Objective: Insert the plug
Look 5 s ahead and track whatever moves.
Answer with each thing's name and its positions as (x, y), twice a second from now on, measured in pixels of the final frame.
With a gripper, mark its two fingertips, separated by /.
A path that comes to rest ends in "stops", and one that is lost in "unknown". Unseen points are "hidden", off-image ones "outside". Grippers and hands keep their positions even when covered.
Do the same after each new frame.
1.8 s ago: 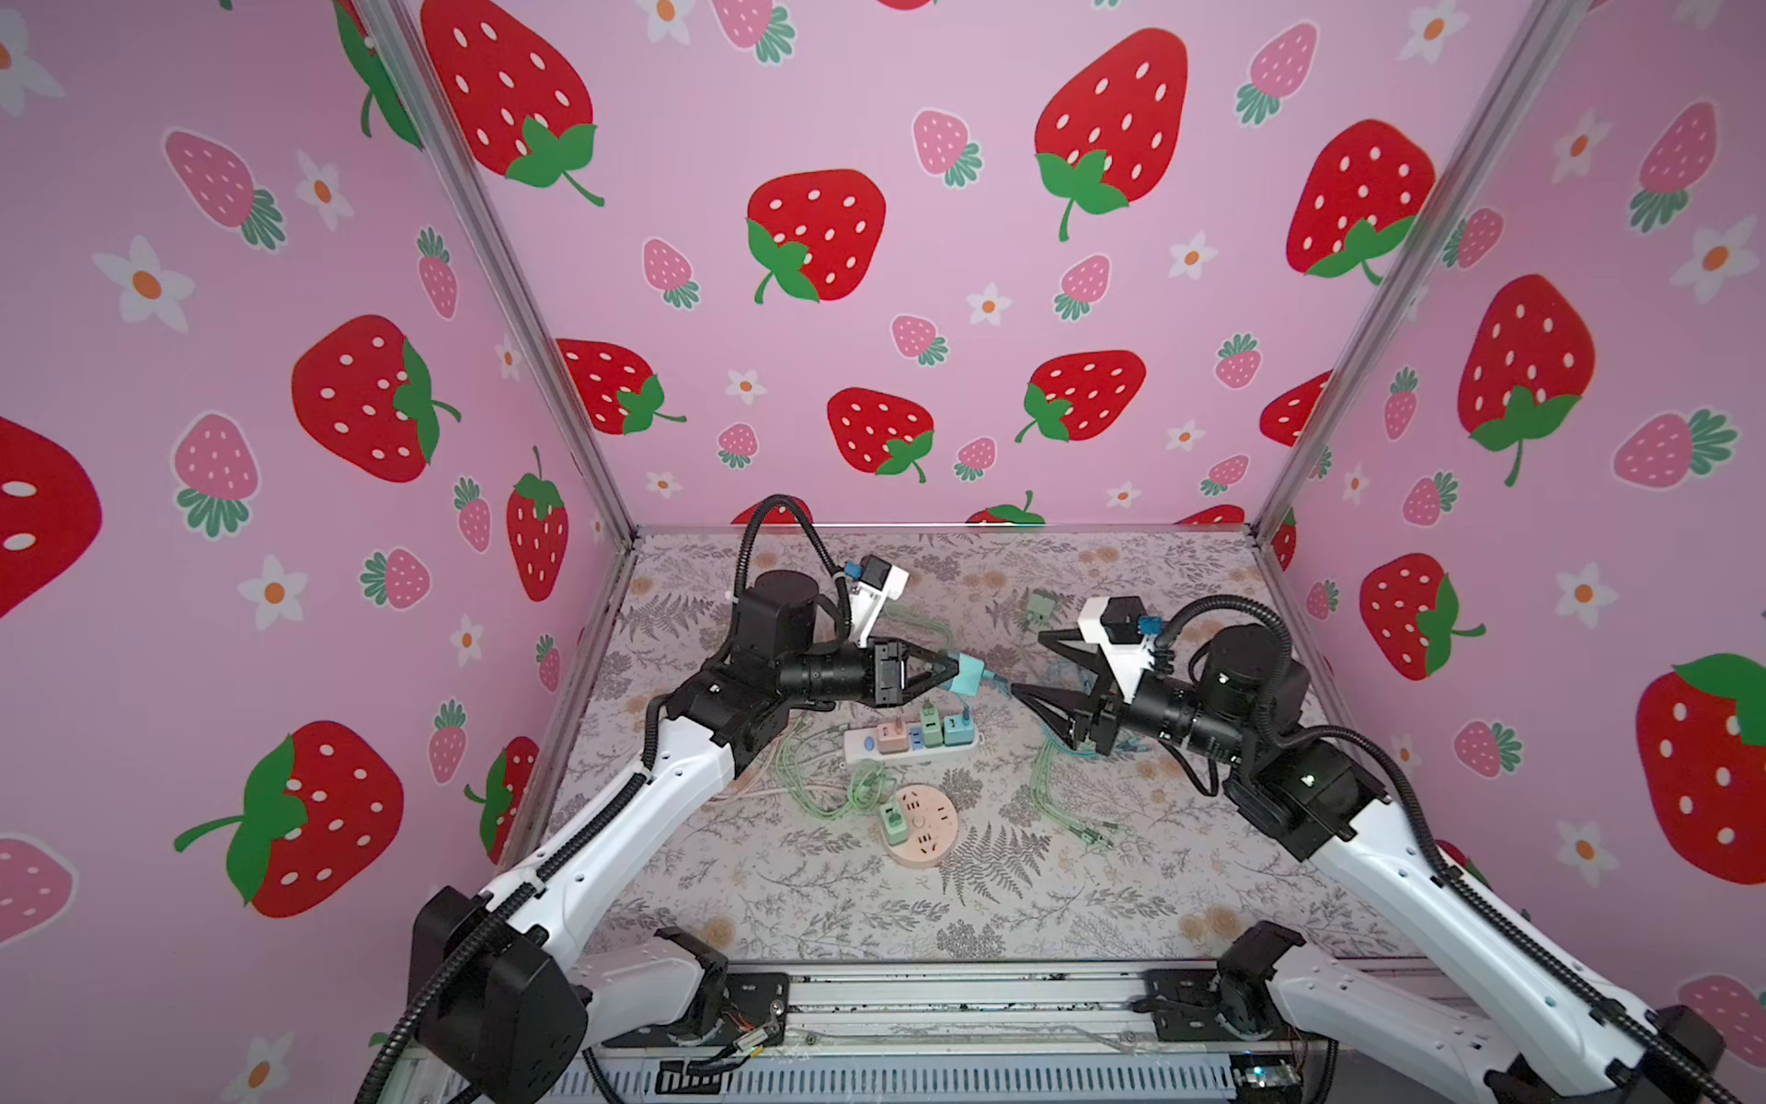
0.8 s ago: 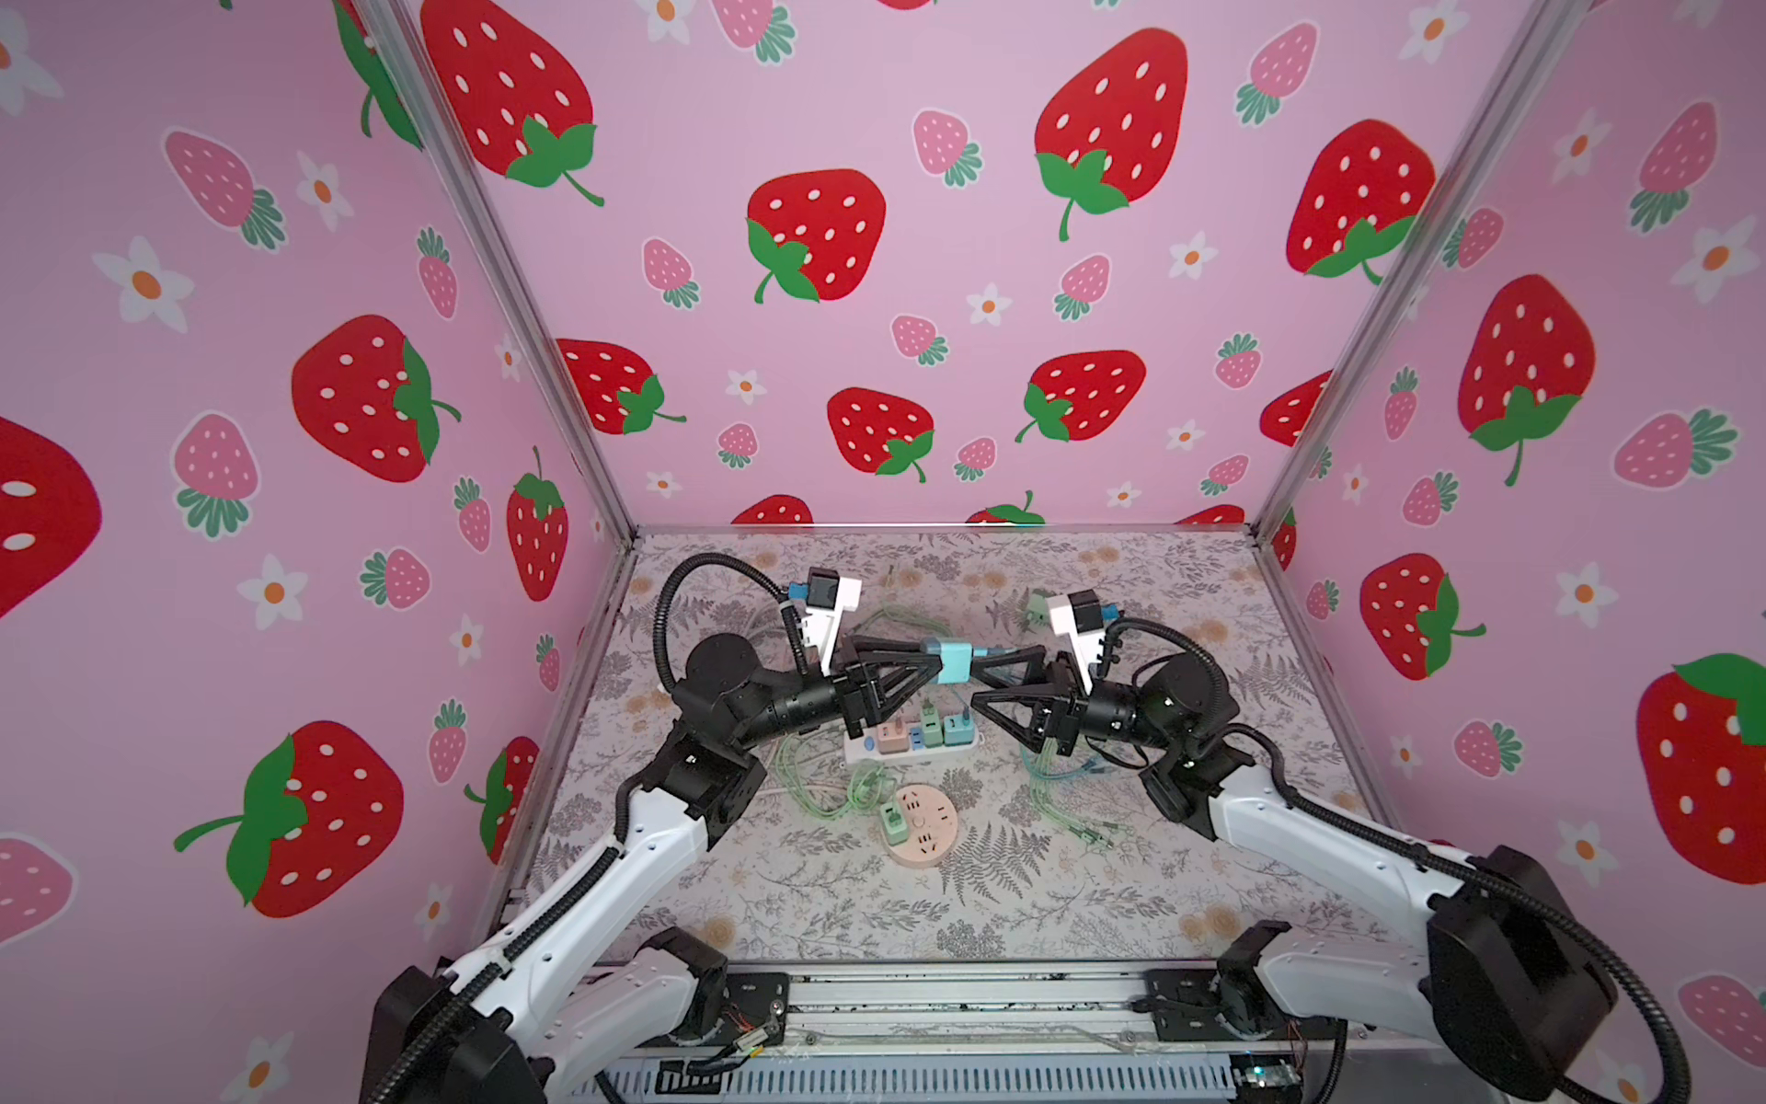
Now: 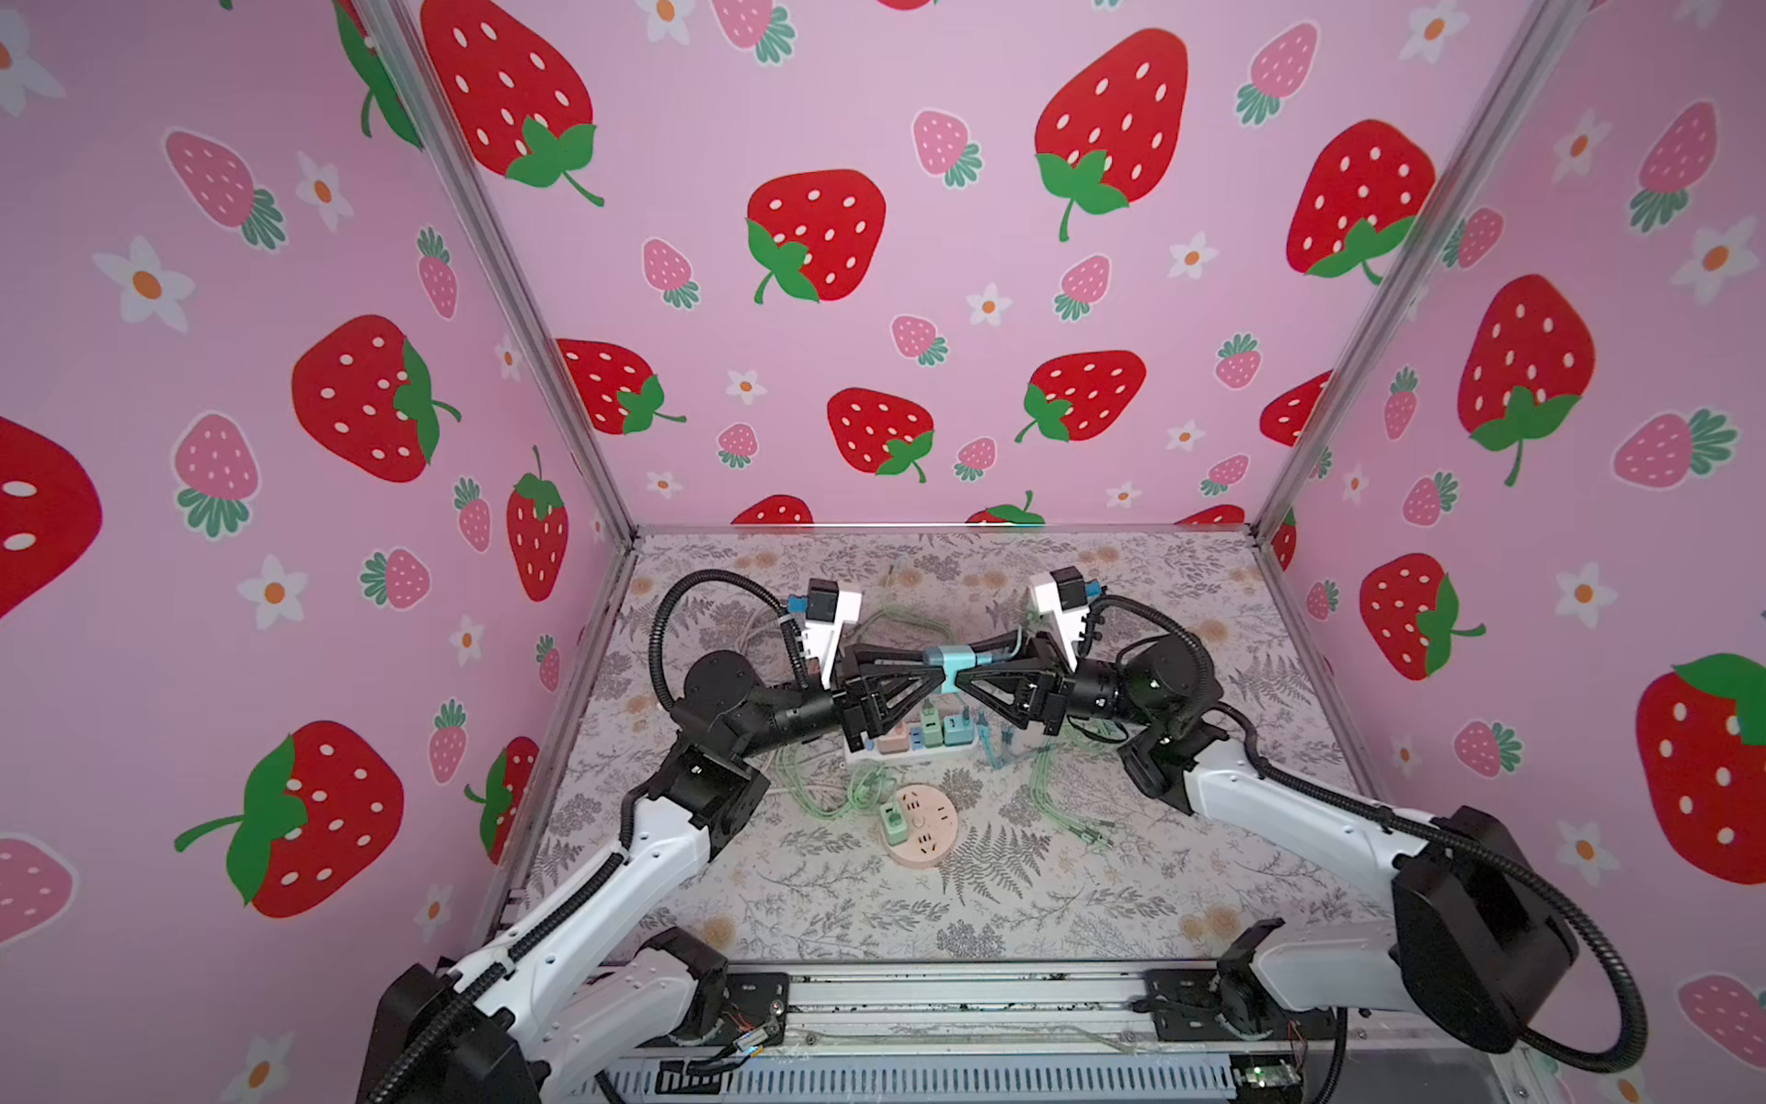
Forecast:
teal plug adapter: (958, 668) (958, 671) (964, 646) (955, 689) (948, 730) (953, 741) (958, 753) (951, 769) (947, 781) stops
robot's left gripper: (935, 661)/(940, 673) (936, 668)/(941, 681) (909, 688)/(921, 704) (875, 764)/(893, 768) (878, 834)/(905, 841) (882, 825)/(917, 829) (888, 817)/(917, 819) (885, 813)/(905, 817) (897, 812)/(915, 819) (898, 833)/(921, 841) (899, 857)/(905, 859)
robot's right gripper: (957, 676)/(951, 658) (952, 683)/(947, 673) (962, 651)/(965, 638) (959, 704)/(965, 690) (953, 739)/(958, 724) (955, 761)/(960, 746) (961, 771)/(967, 757) (957, 777)/(963, 762) (949, 799)/(955, 784) stops

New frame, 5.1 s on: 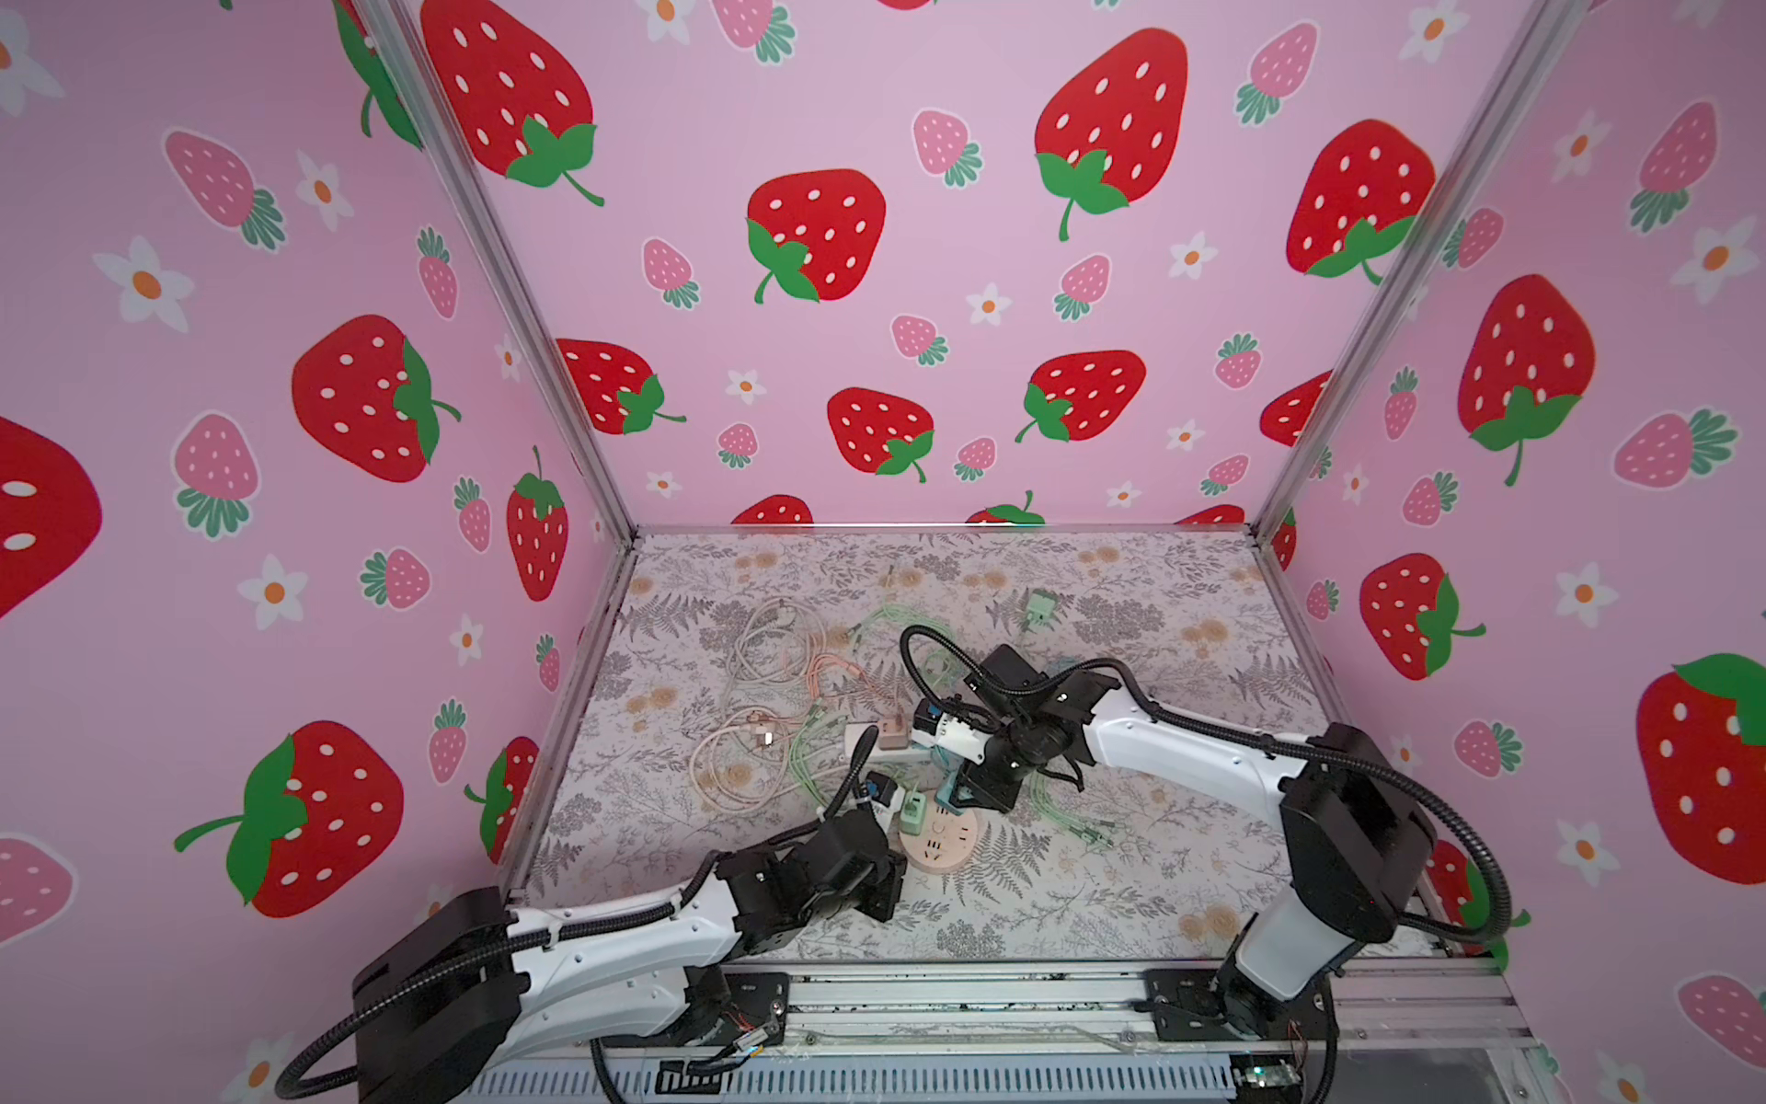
robot's left gripper: (905, 861)/(905, 861) (929, 848)/(930, 848) (929, 840)/(929, 840) (936, 835)/(936, 835) (932, 838)/(932, 838) (934, 837)/(934, 837) (931, 839)/(931, 839) (929, 840)/(929, 840) (927, 843)/(927, 843) (920, 846)/(920, 846) (915, 830)/(915, 830)

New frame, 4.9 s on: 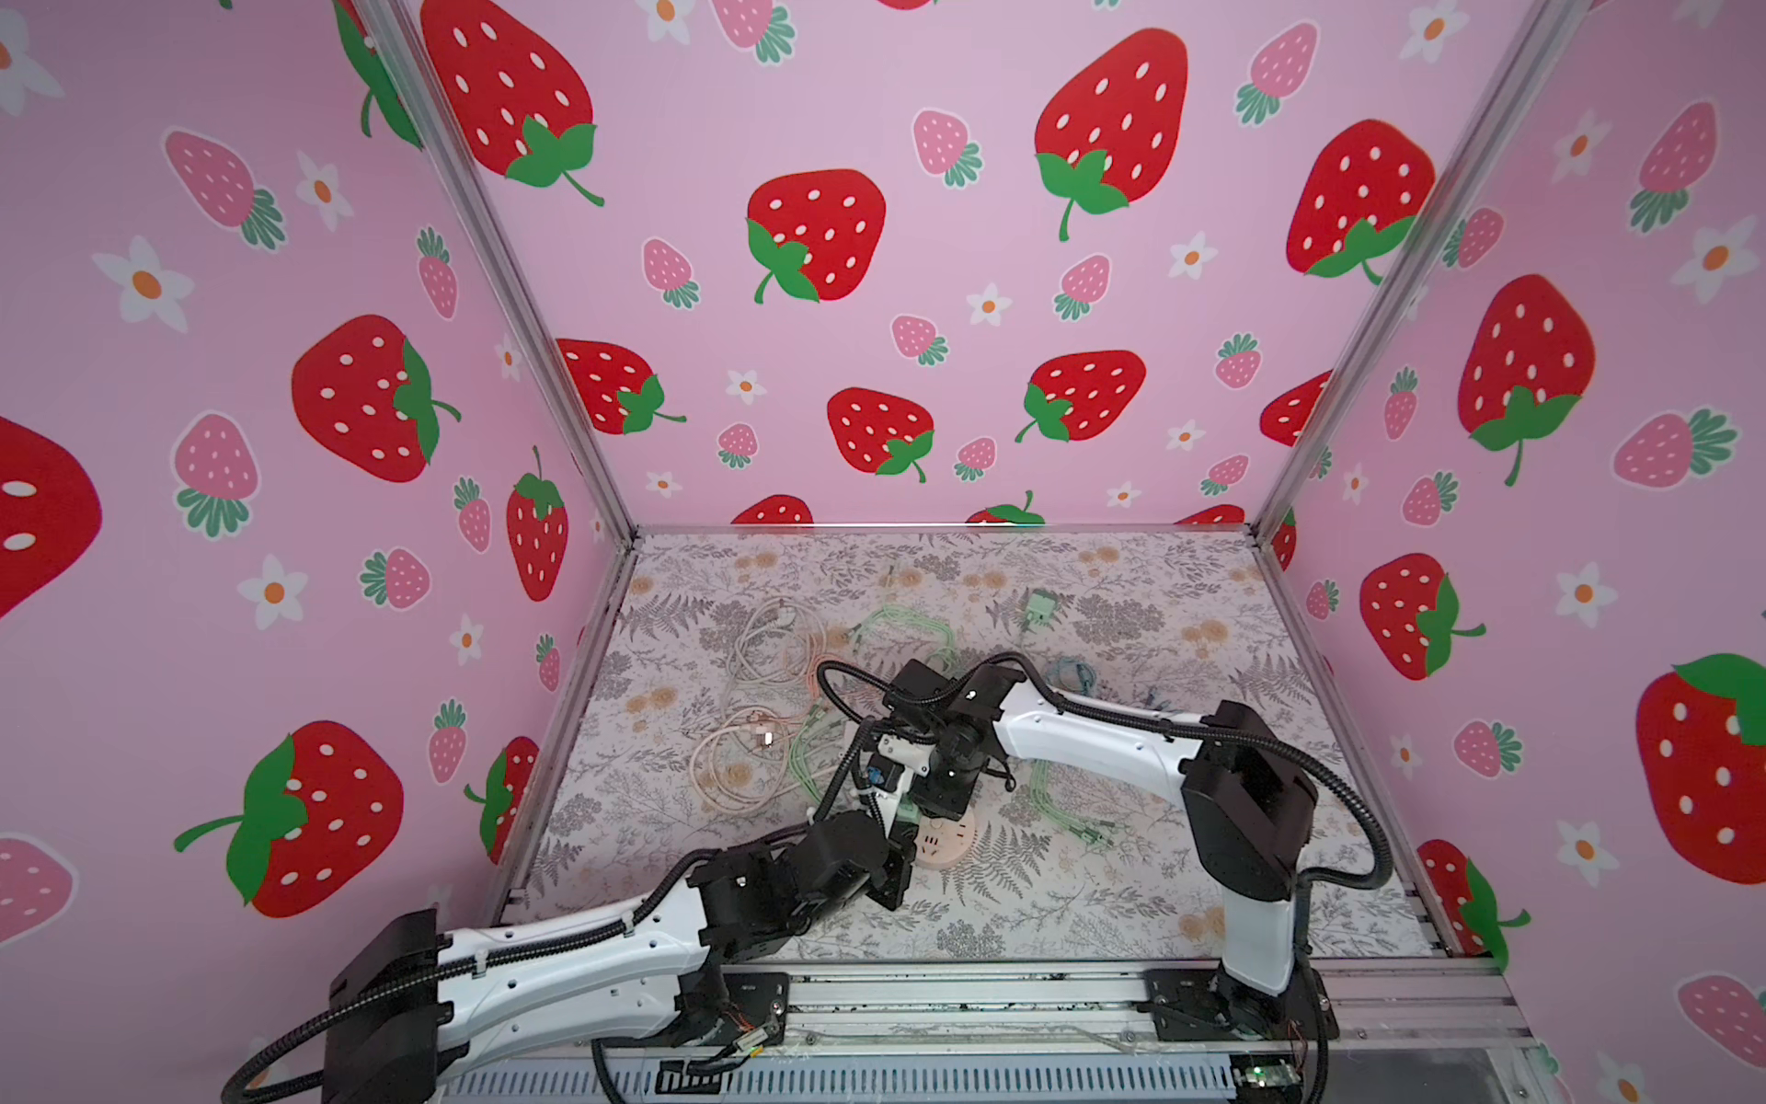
green plug adapter: (1038, 607) (1038, 607) (1038, 607) (1038, 607) hidden hidden hidden (1034, 592) (1068, 503) (1107, 419) (1167, 382)
robot's left gripper: (917, 830)/(917, 830) (897, 801)/(907, 807) (845, 766)/(881, 777) (832, 717)/(879, 724) (824, 713)/(873, 718) (822, 714)/(872, 720) (823, 716)/(872, 723) (823, 726)/(873, 733) (835, 721)/(883, 730) (846, 724)/(892, 734) (856, 725)/(900, 736)
robot's right gripper: (927, 815)/(940, 788) (936, 802)/(960, 763) (978, 749)/(1008, 716) (1035, 631)/(1082, 620) (1028, 608)/(1073, 607) (1023, 611)/(1060, 615) (1026, 609)/(1052, 613) (1019, 605)/(1040, 605) (1036, 499)/(1058, 490) (1093, 444)/(1122, 428) (1152, 409)/(1189, 394)

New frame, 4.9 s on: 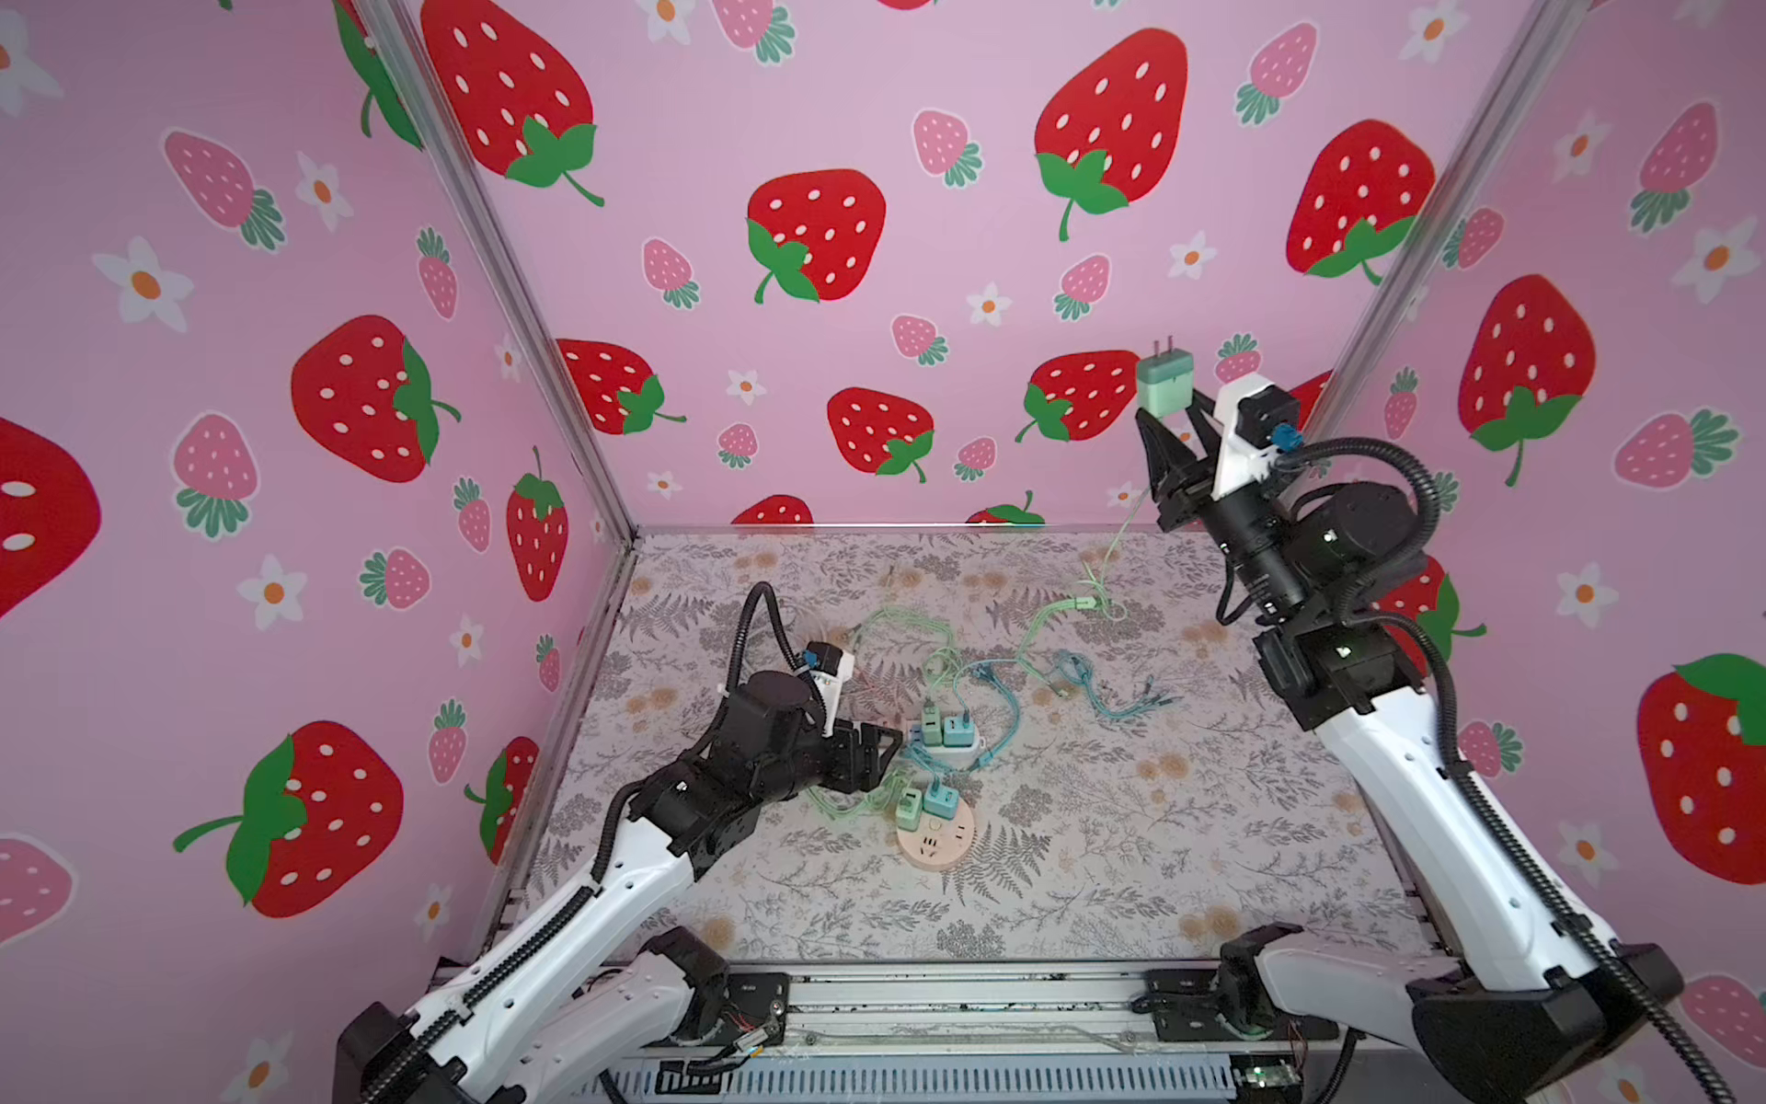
green plug adapter: (1165, 381) (1184, 386) (1192, 394) (1196, 402) (1231, 375) (1334, 338) (1201, 464) (1098, 573) (1018, 668) stops
robot's left gripper: (854, 726)/(899, 736) (898, 676)/(940, 697) (972, 646)/(999, 670) (986, 664)/(999, 675) (998, 685)/(998, 685) (993, 690)/(993, 691) (983, 658)/(1006, 672) (954, 624)/(988, 635) (976, 650)/(1004, 653) (988, 675)/(1005, 675) (991, 680)/(1001, 679)
robot's right gripper: (1143, 411)/(1179, 395) (1161, 414)/(1198, 401) (1169, 421)/(1207, 409) (1166, 429)/(1204, 417) (1198, 403)/(1240, 394) (1302, 352)/(1357, 345) (1174, 484)/(1211, 472) (1064, 647)/(1084, 631) (1009, 708)/(1023, 687) (996, 700)/(1011, 676) (996, 704)/(1021, 671)

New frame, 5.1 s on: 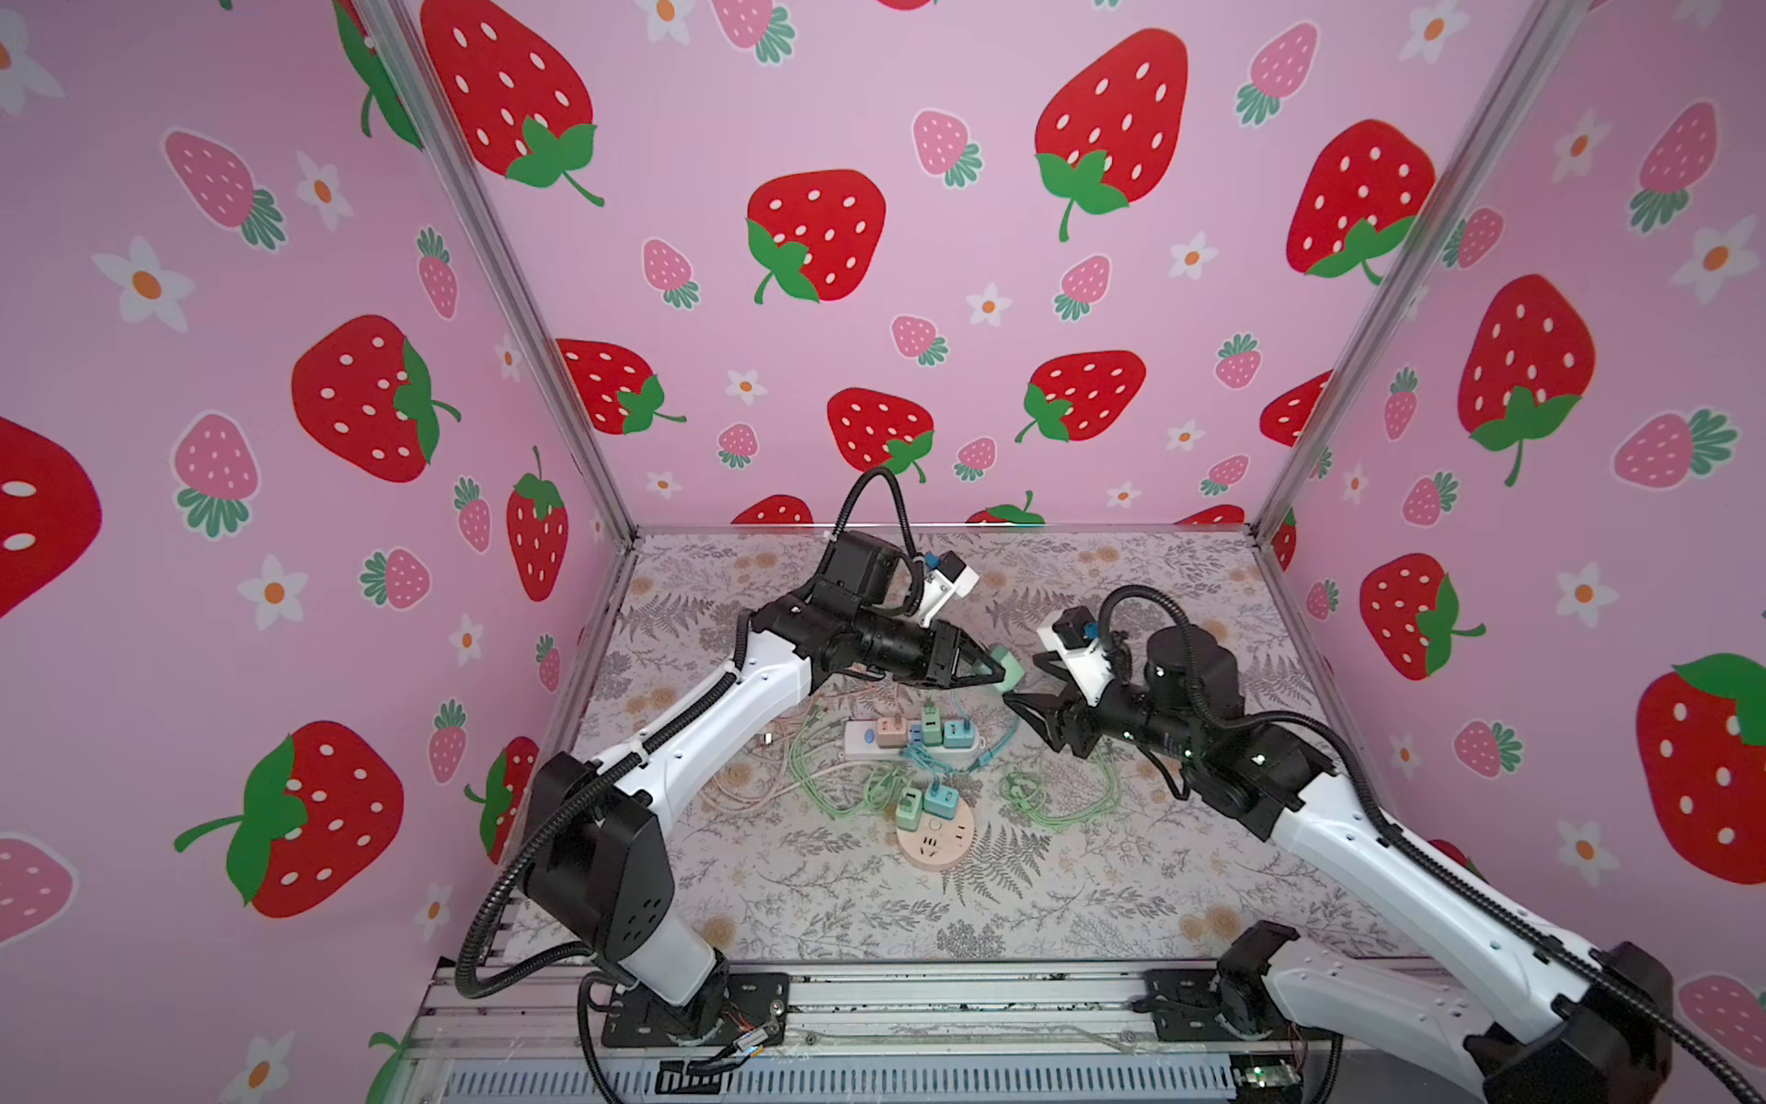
green plug adapter: (1004, 671) (1000, 653) (995, 636) (998, 632) (1004, 629) (1007, 634) (1025, 627) (990, 748) (957, 808) (946, 816) (941, 819)
robot's left gripper: (991, 674)/(1001, 674) (990, 632)/(999, 636) (986, 635)/(993, 640) (988, 639)/(994, 645) (998, 637)/(1003, 643) (1002, 643)/(1006, 650) (926, 671)/(949, 686) (849, 776)/(882, 779) (854, 807)/(878, 807) (873, 839)/(892, 837) (884, 839)/(900, 835)
robot's right gripper: (1006, 696)/(1034, 663) (1009, 722)/(1021, 699) (1011, 681)/(1017, 667) (1012, 654)/(1013, 641) (1013, 636)/(1011, 628) (1014, 637)/(1012, 633) (1026, 625)/(1034, 617) (975, 766)/(985, 753) (954, 819)/(963, 804) (943, 827)/(952, 812) (943, 831)/(951, 816)

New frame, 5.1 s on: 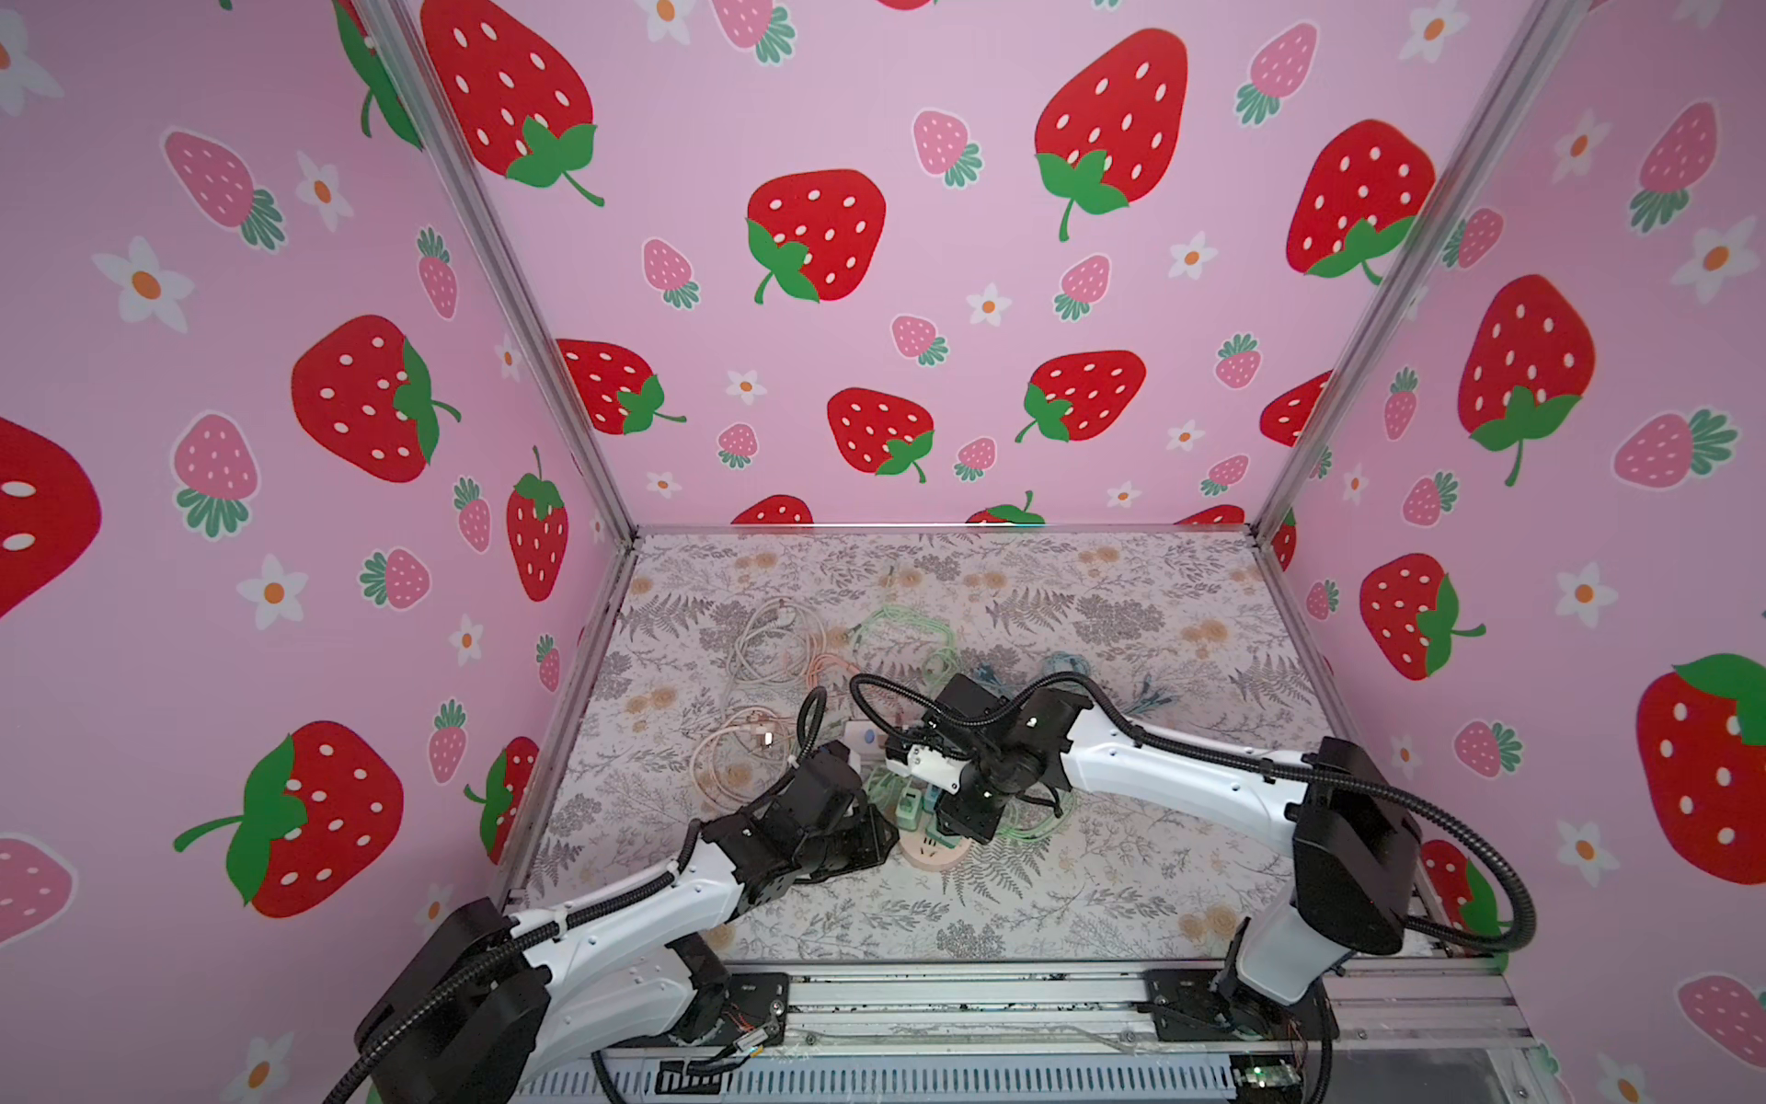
robot's left gripper: (883, 838)/(899, 834) (891, 839)/(904, 834) (899, 840)/(911, 835) (902, 840)/(911, 835) (902, 839)/(911, 836) (896, 841)/(904, 837) (886, 846)/(895, 842) (876, 848)/(889, 845) (864, 835)/(881, 832) (817, 798)/(851, 788) (777, 751)/(819, 732)
robot's right gripper: (942, 831)/(951, 815) (936, 833)/(943, 817) (935, 832)/(942, 815) (931, 834)/(939, 817) (929, 835)/(936, 818) (929, 838)/(936, 821) (925, 842)/(933, 825) (915, 841)/(924, 825) (919, 860)/(941, 826) (921, 877)/(952, 829) (929, 934)/(950, 882)

